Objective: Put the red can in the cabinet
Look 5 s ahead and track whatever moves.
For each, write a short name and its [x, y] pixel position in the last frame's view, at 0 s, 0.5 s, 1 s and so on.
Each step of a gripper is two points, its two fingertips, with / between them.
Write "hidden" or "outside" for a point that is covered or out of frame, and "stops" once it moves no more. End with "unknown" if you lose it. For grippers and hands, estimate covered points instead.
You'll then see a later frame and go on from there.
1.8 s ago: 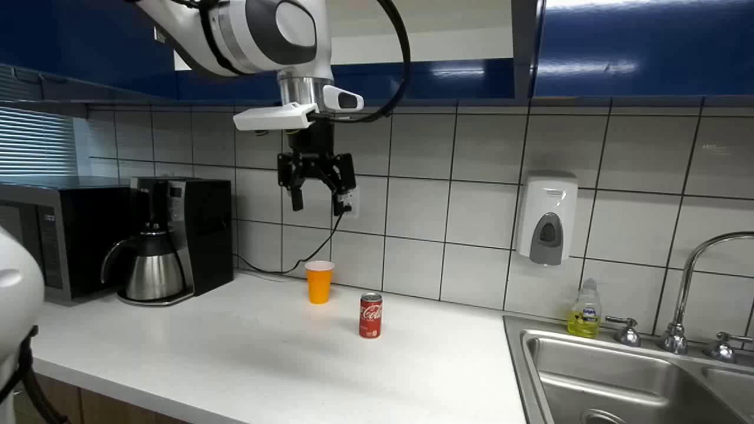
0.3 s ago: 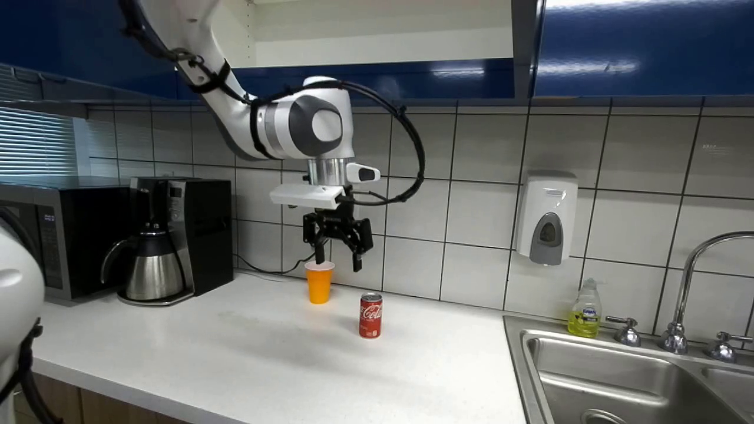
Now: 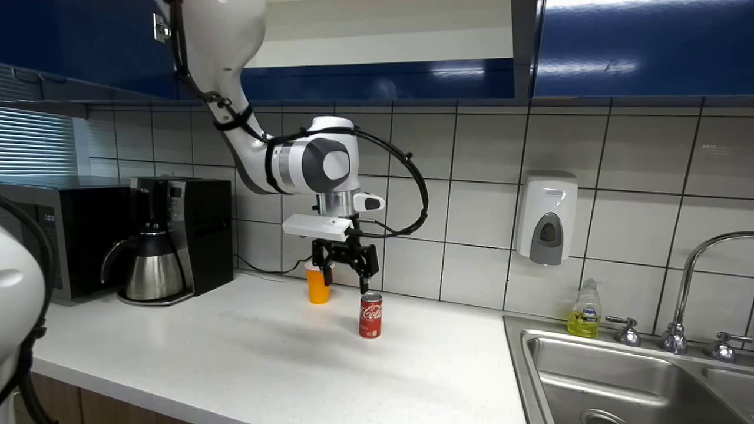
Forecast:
red Coca-Cola can: [370, 316] [370, 316] [370, 316] [370, 314] [370, 313] [370, 313] [369, 313] [365, 309] [356, 298] [345, 283] [334, 267]
gripper: [364, 292]/[330, 286] [373, 316]/[341, 310] [375, 321]/[344, 317] [376, 320]/[346, 315] [383, 313]/[355, 308] [381, 315]/[362, 311] [381, 315]/[362, 311] [376, 314]/[357, 310] [370, 301]/[351, 297] [362, 289]/[342, 285] [351, 275]/[329, 271]

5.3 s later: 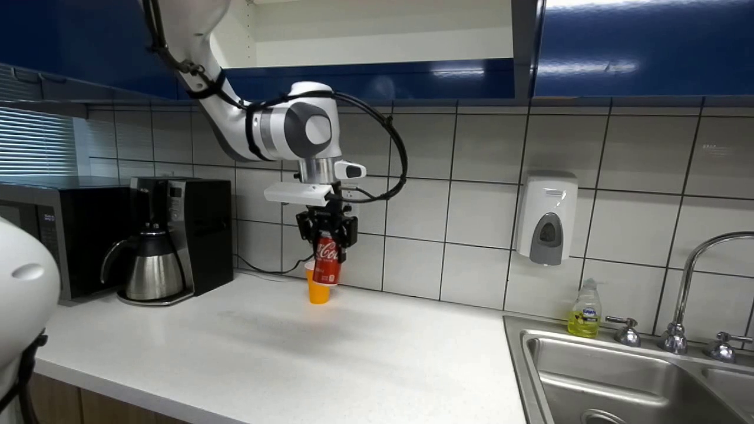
red Coca-Cola can: [328, 259] [318, 212] [309, 164] [305, 114] [303, 68] [307, 44] [312, 34] [318, 26] [326, 28] [334, 36] [338, 38]
gripper: [342, 262]/[320, 259] [332, 217]/[308, 215] [323, 168]/[298, 168] [322, 116]/[297, 118] [321, 68]/[296, 72] [324, 43]/[300, 47] [326, 28]/[303, 33] [333, 21]/[311, 26] [341, 26]/[320, 31] [348, 37]/[329, 41] [352, 42]/[332, 46]

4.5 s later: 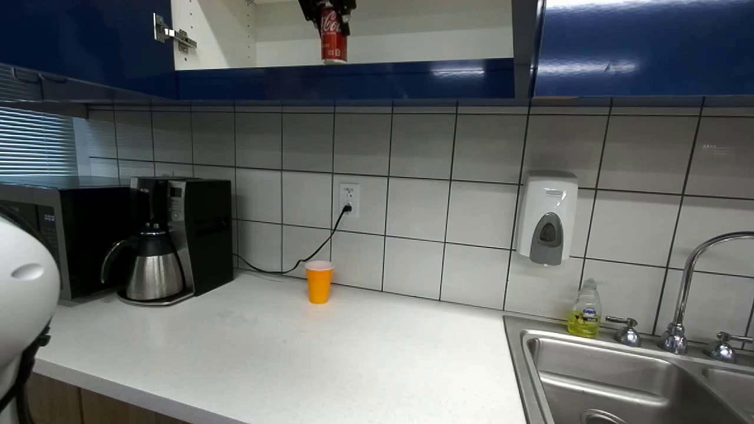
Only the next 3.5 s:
gripper: [348, 36]/[328, 41] [351, 42]/[332, 46] [356, 42]/[333, 46] [361, 36]/[333, 43] [359, 27]/[330, 34] [355, 17]/[324, 26] [345, 11]/[310, 21] [328, 49]/[289, 56]

